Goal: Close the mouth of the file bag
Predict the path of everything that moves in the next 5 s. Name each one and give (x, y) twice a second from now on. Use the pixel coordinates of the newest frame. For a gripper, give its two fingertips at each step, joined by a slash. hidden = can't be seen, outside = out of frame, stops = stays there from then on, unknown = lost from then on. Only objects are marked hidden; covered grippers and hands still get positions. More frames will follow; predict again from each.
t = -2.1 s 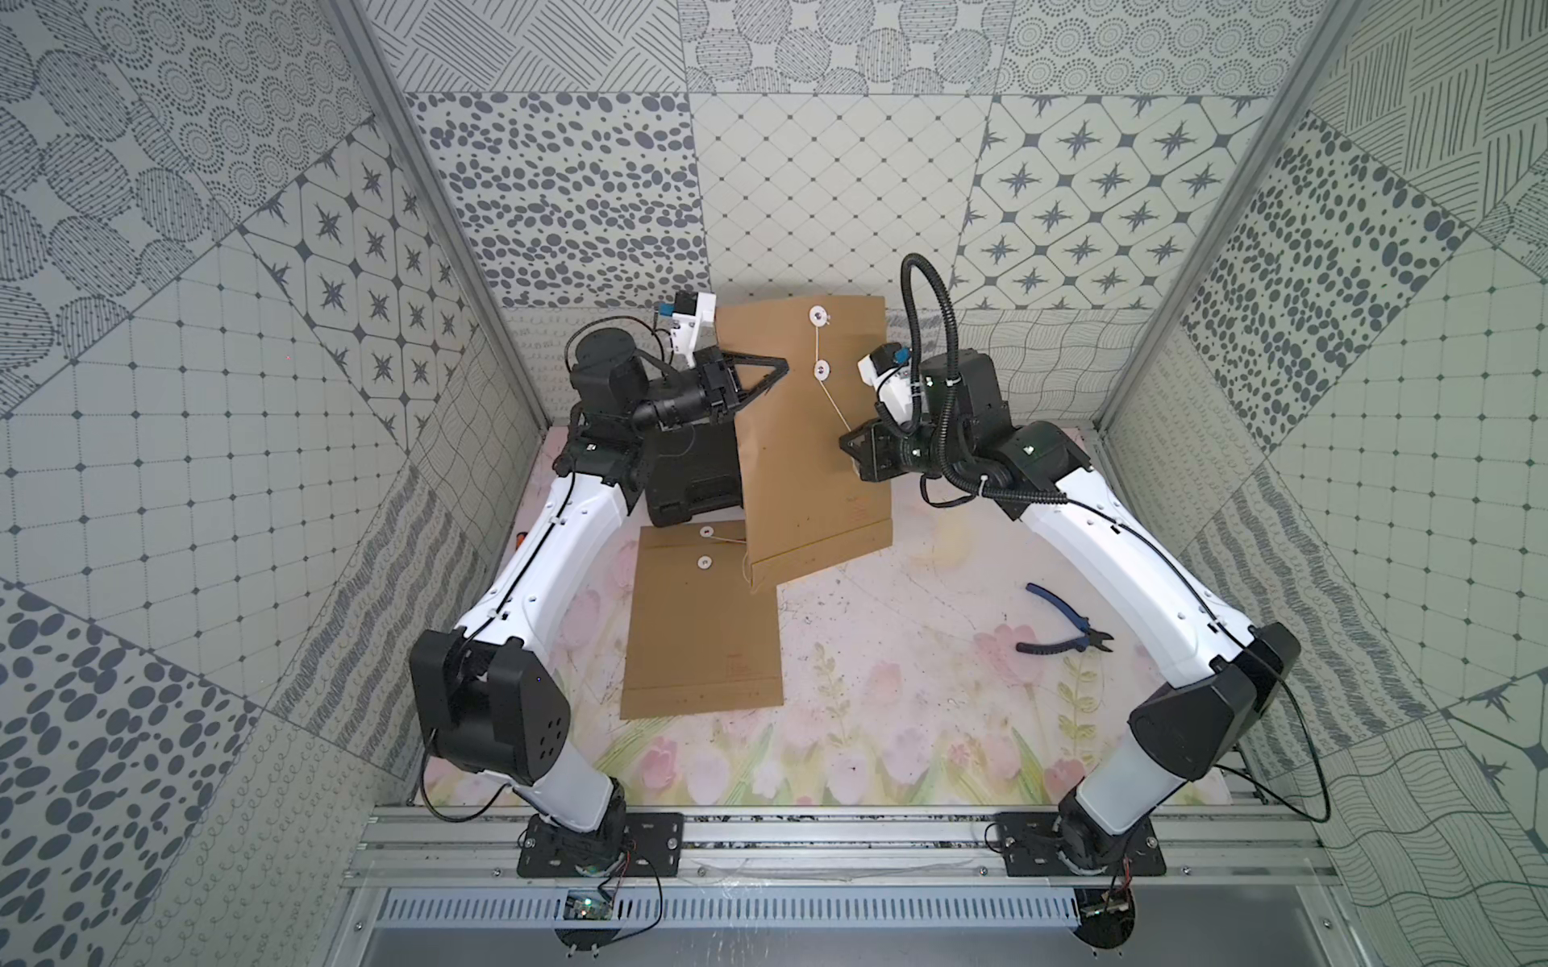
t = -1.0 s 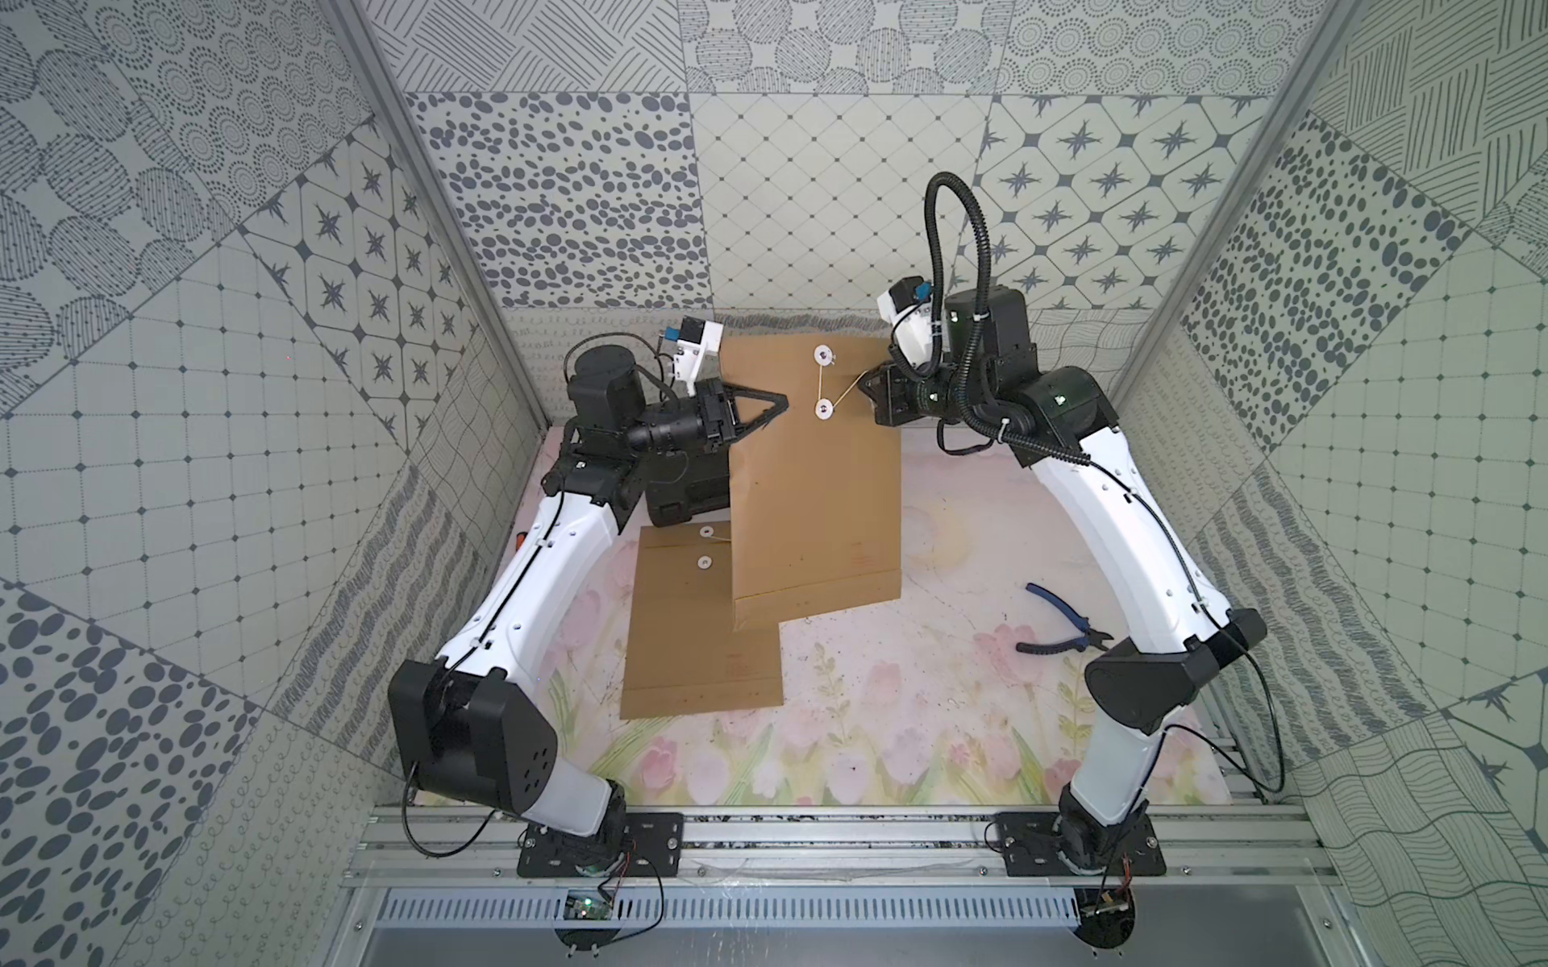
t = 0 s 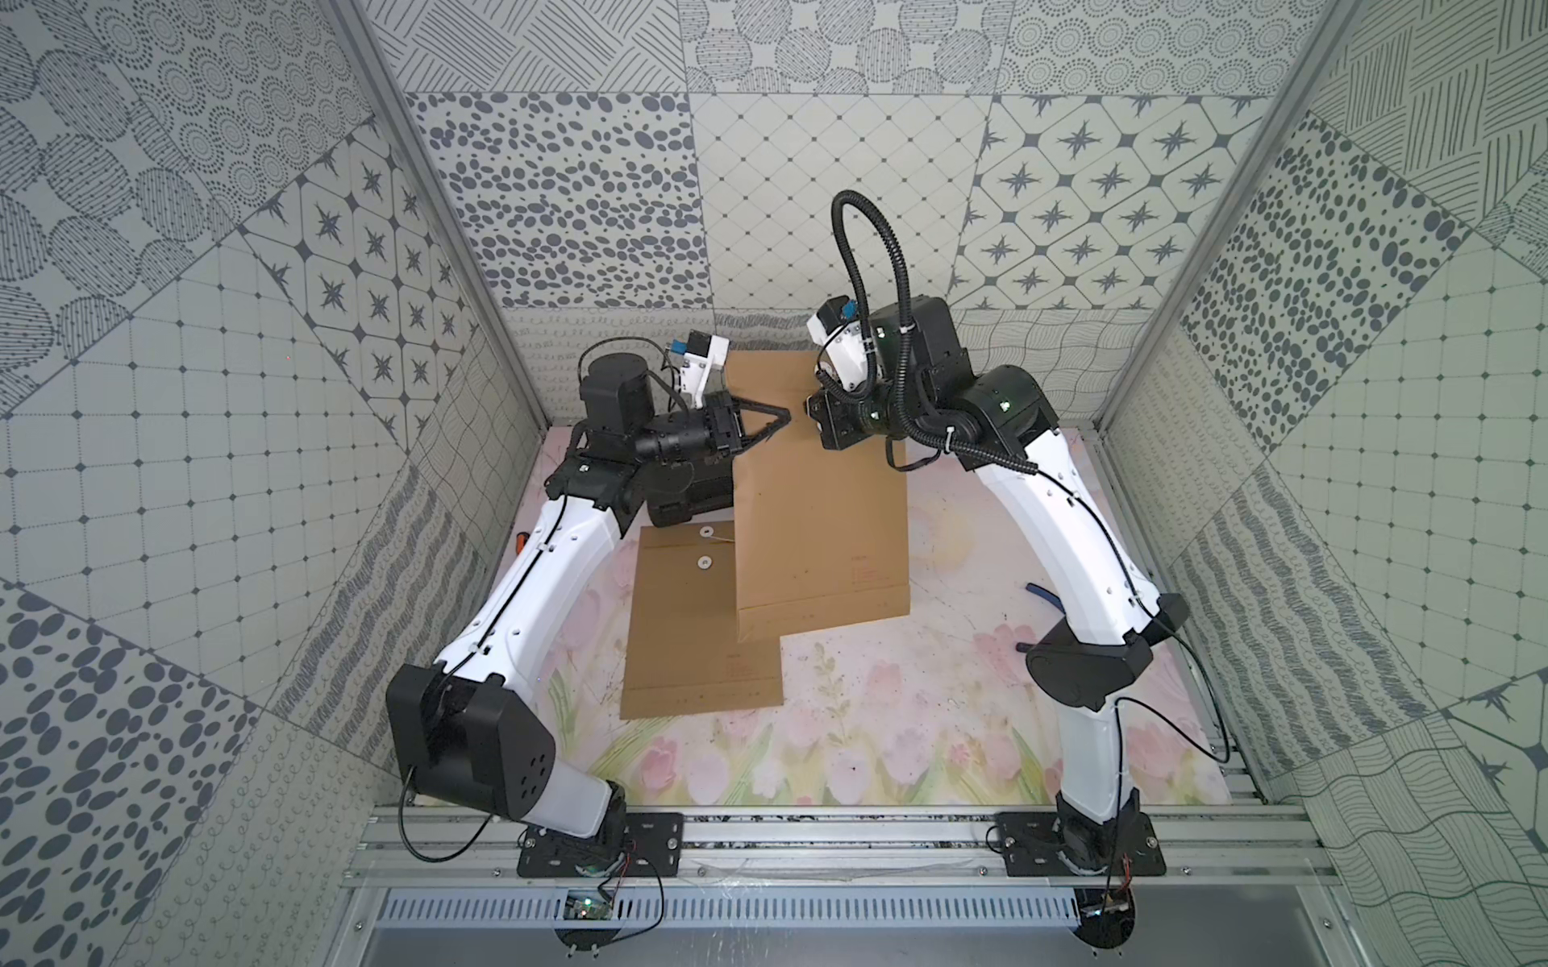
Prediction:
brown kraft file bag: (820, 493) (814, 484) (802, 464) (799, 456) (793, 445) (794, 434) (805, 424) (880, 507) (937, 614) (905, 608) (894, 615)
robot's left gripper: (789, 417)/(789, 416) (788, 413)/(788, 412) (785, 390)/(785, 390) (781, 380)/(781, 380) (785, 368)/(785, 367) (785, 361)/(785, 360) (783, 349)/(783, 349) (856, 429)/(856, 429) (914, 549)/(918, 546) (851, 535)/(871, 520) (806, 542)/(840, 530)
robot's right gripper: (804, 408)/(805, 408) (806, 420)/(808, 419) (795, 443)/(796, 442) (812, 438)/(813, 437) (820, 416)/(821, 416) (786, 442)/(796, 439) (831, 452)/(855, 450) (937, 450)/(977, 462) (944, 509)/(957, 513) (933, 543)/(935, 543) (888, 542)/(889, 542)

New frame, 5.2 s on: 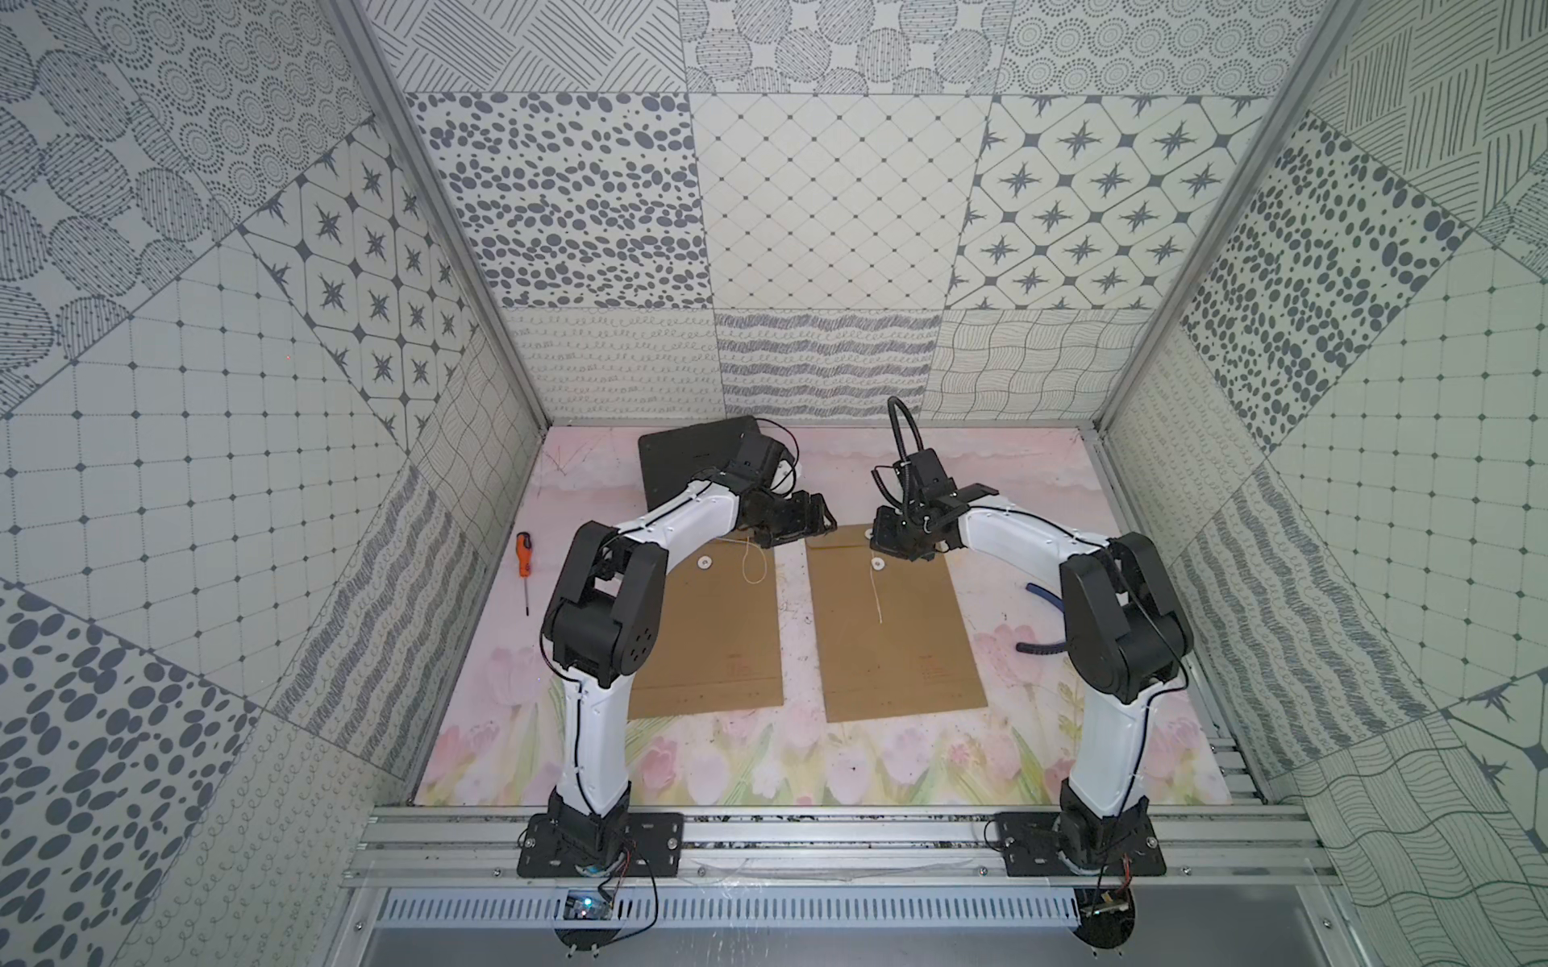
robot's left gripper: (801, 537)/(837, 527) (781, 521)/(819, 513) (764, 515)/(801, 506) (714, 538)/(749, 525) (628, 604)/(667, 573) (620, 645)/(655, 608) (623, 648)/(655, 612) (624, 639)/(654, 603) (624, 647)/(654, 611) (631, 665)/(661, 625) (630, 602)/(661, 560)
robot's right gripper: (877, 544)/(878, 544) (871, 558)/(872, 558) (868, 560)/(869, 561) (817, 544)/(831, 548) (746, 553)/(785, 569) (764, 603)/(807, 623) (743, 643)/(786, 666) (731, 645)/(766, 667) (738, 648)/(758, 662) (766, 669)/(767, 670) (802, 675)/(803, 674)

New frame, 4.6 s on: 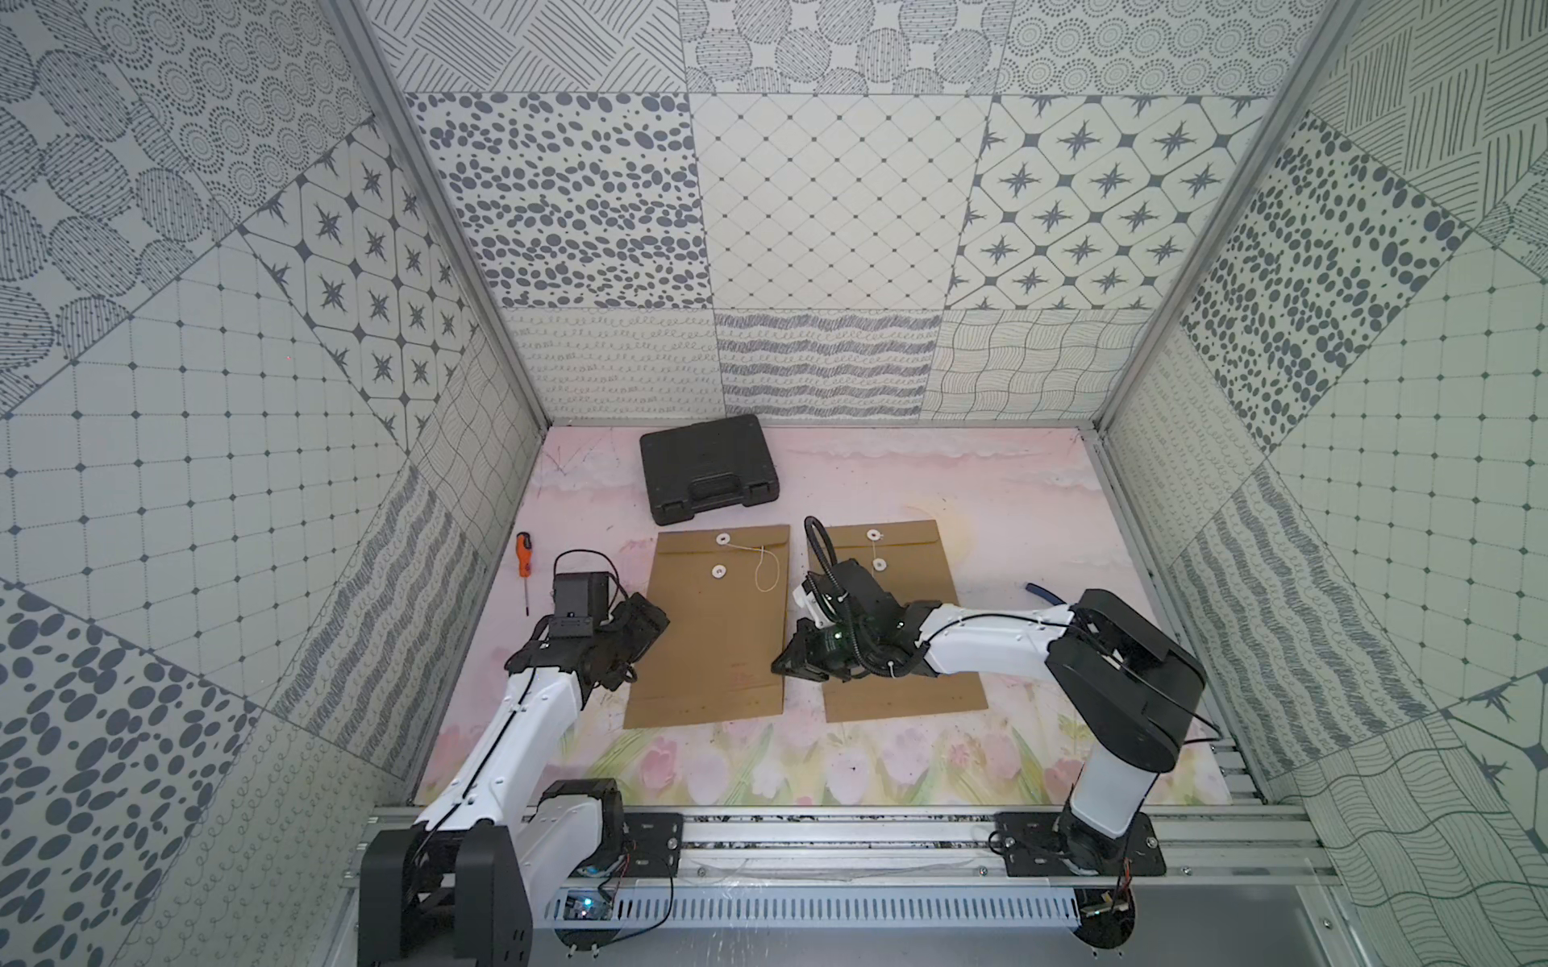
brown kraft file bag: (713, 624) (733, 612) (762, 546) (757, 542) (767, 539) (762, 525) (774, 496) (791, 493) stops
robot's left gripper: (630, 656)/(662, 615) (631, 586)/(661, 544) (648, 532)/(663, 505) (686, 513)/(700, 497) (708, 499)/(710, 497) (703, 473)/(703, 473) (711, 450)/(711, 450) (726, 449)/(726, 449) (724, 442)/(724, 443) stops
robot's right gripper: (773, 669)/(774, 669) (813, 664)/(814, 663) (833, 618)/(834, 617) (837, 613)/(838, 612) (844, 612)/(844, 611) (849, 592)/(865, 575) (880, 446)/(909, 423) (879, 428)/(890, 402) (900, 440)/(902, 416) (914, 433)/(907, 406) (885, 416)/(883, 411)

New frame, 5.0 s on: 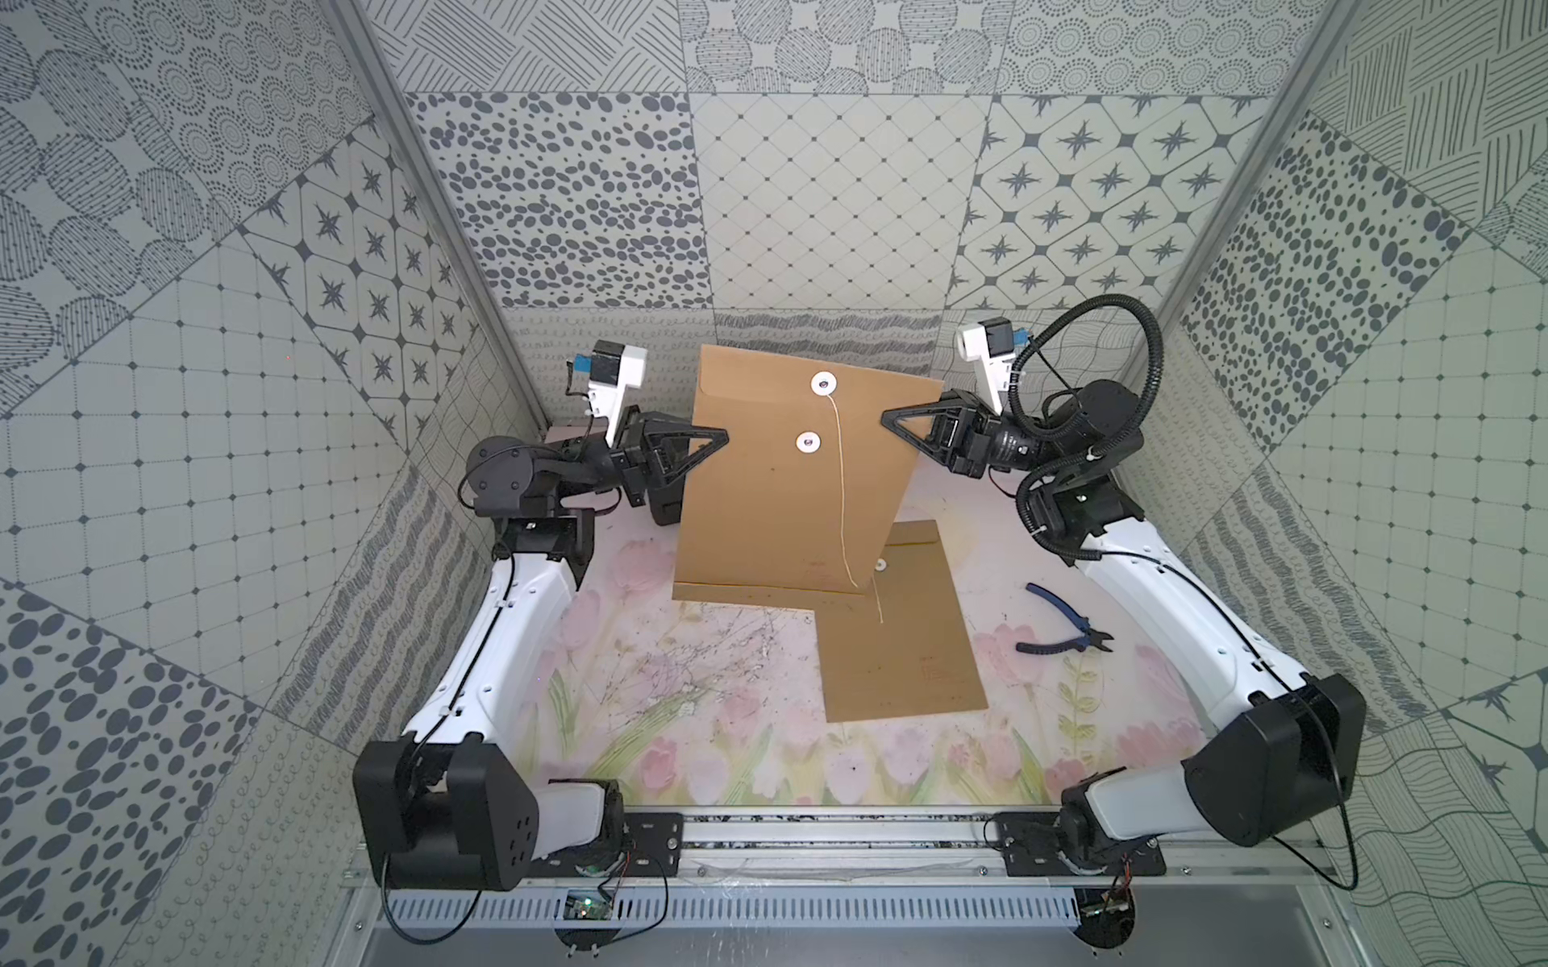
brown kraft file bag: (796, 483) (800, 496) (801, 496) (796, 481) (762, 415) (762, 406) (762, 399) (762, 406) (764, 408) (792, 440) (785, 445)
robot's left gripper: (726, 435)/(726, 436) (722, 418)/(723, 439) (733, 411)/(733, 417) (730, 399)/(730, 400) (695, 337)/(696, 337) (694, 323)/(694, 323) (709, 322)/(709, 322) (728, 333)/(728, 333) (735, 335)/(735, 335) (743, 351)/(743, 351) (747, 360)/(748, 360)
robot's right gripper: (884, 415)/(883, 412) (881, 412)/(881, 412) (876, 417)/(876, 416) (876, 417)/(875, 402) (854, 485)/(877, 462) (827, 483)/(850, 466) (814, 454)/(832, 441) (801, 452)/(813, 442) (800, 450)/(801, 449) (749, 532)/(750, 530) (749, 542)/(750, 540)

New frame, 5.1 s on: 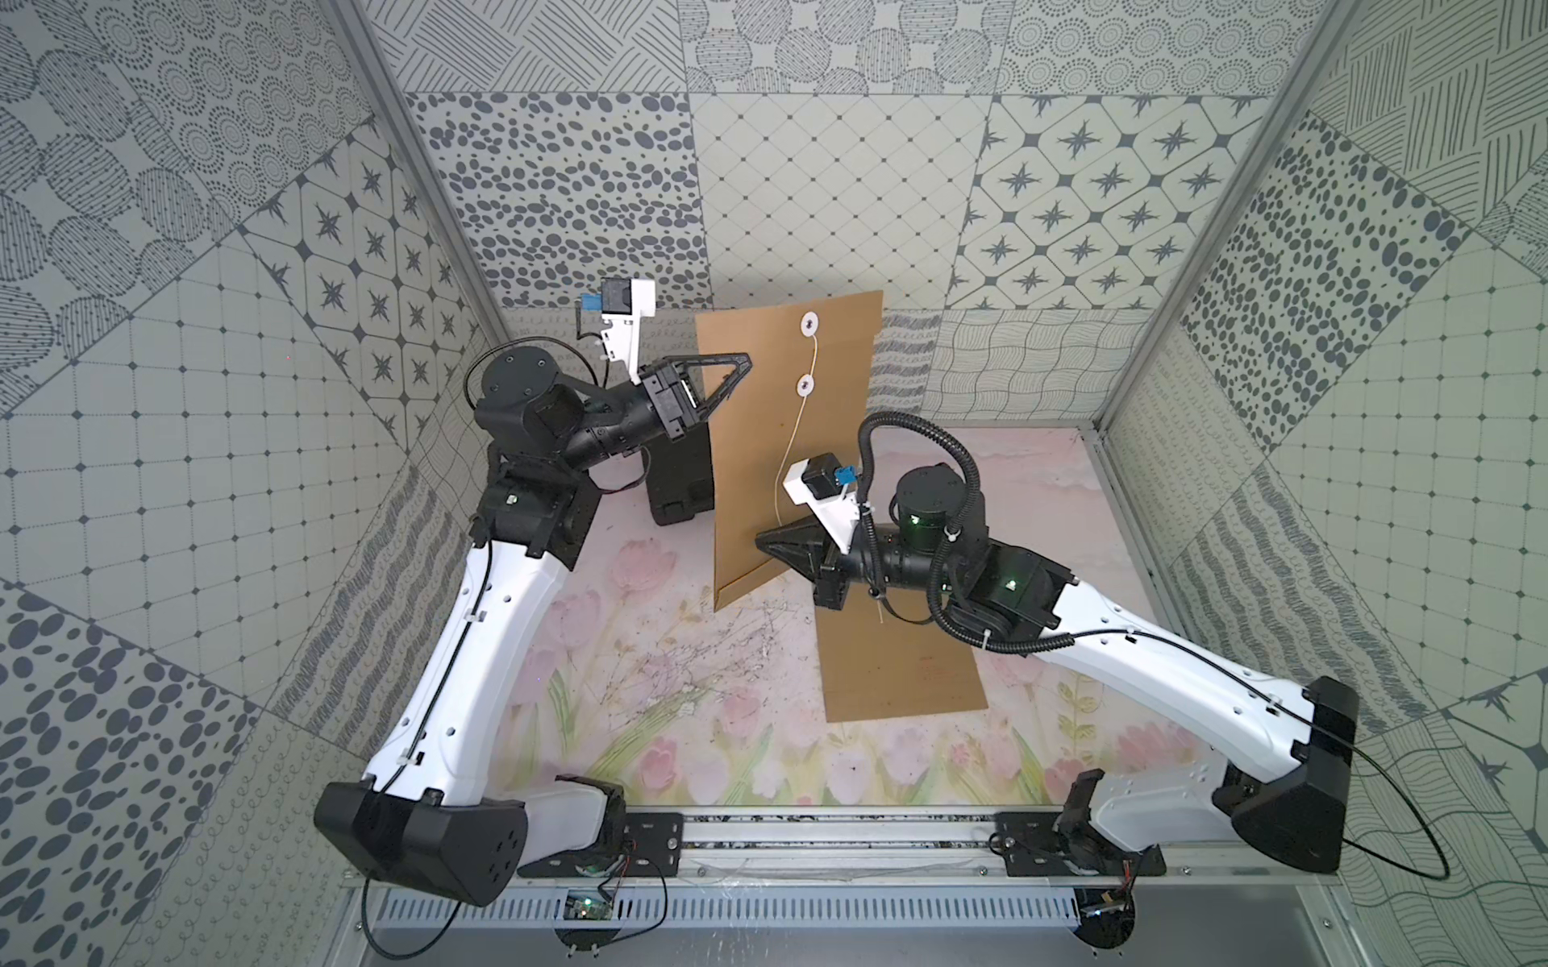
brown kraft file bag: (784, 445) (787, 436) (787, 424) (786, 418) (800, 432) (816, 456) (808, 461) (809, 452) stops
robot's left gripper: (747, 360)/(748, 360) (745, 354)/(745, 354) (764, 351)/(764, 351) (776, 354)/(776, 354) (772, 355)/(773, 356) (774, 370)/(774, 370) (780, 378)/(780, 379) (779, 369)/(779, 369) (780, 369)/(780, 370) (782, 372)/(782, 372) (788, 381)/(788, 381)
robot's right gripper: (760, 540)/(760, 538) (812, 518)/(824, 504) (762, 532)/(782, 507) (767, 492)/(780, 480) (802, 499)/(803, 498) (801, 516)/(802, 515) (725, 567)/(725, 565) (760, 553)/(761, 552) (796, 519)/(797, 518) (823, 497)/(824, 497) (845, 473)/(846, 472)

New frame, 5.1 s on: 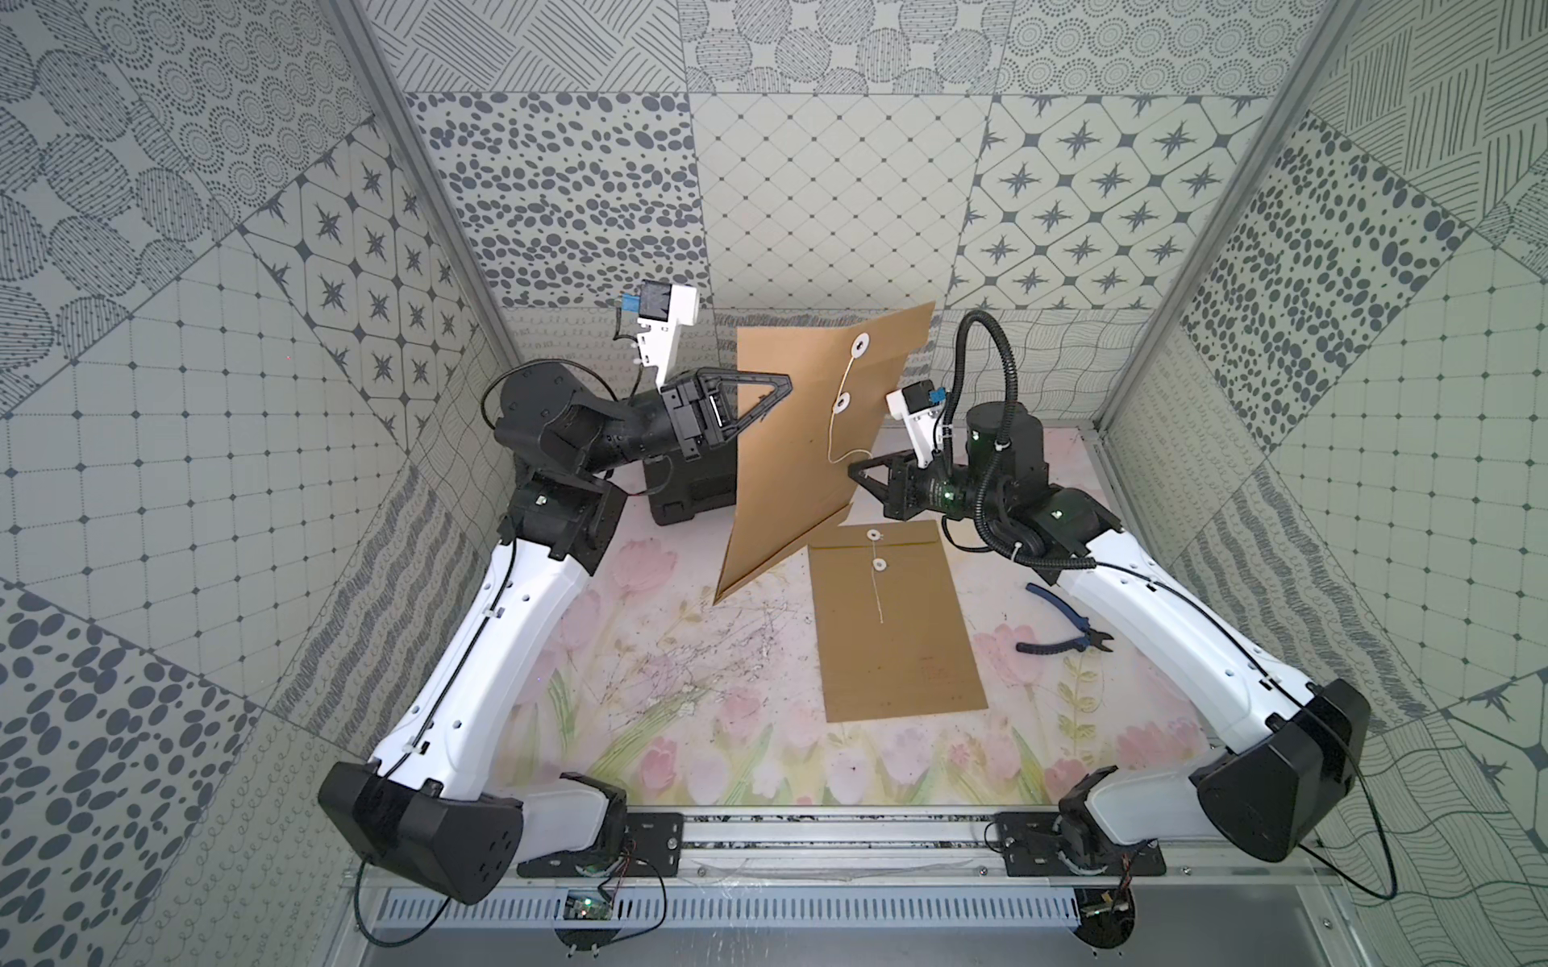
brown kraft file bag: (803, 447) (813, 455) (832, 467) (837, 470) (837, 470) (838, 464) (835, 452) (822, 452) (827, 464) (818, 446) (798, 401)
robot's left gripper: (789, 383)/(789, 383) (790, 386)/(790, 386) (793, 386)/(793, 386) (805, 395)/(806, 395) (820, 409)/(820, 410) (802, 373)/(803, 374) (781, 358)/(781, 358) (787, 373)/(786, 375) (782, 424)/(783, 426) (757, 395)/(757, 395) (740, 353)/(740, 353)
robot's right gripper: (849, 472)/(850, 471) (849, 469)/(850, 469) (802, 499)/(803, 498) (817, 484)/(818, 483) (848, 463)/(848, 463) (870, 532)/(891, 516) (928, 464)/(955, 448) (914, 420)/(914, 419) (911, 428)/(911, 427) (914, 445)/(924, 442) (842, 501)/(866, 486)

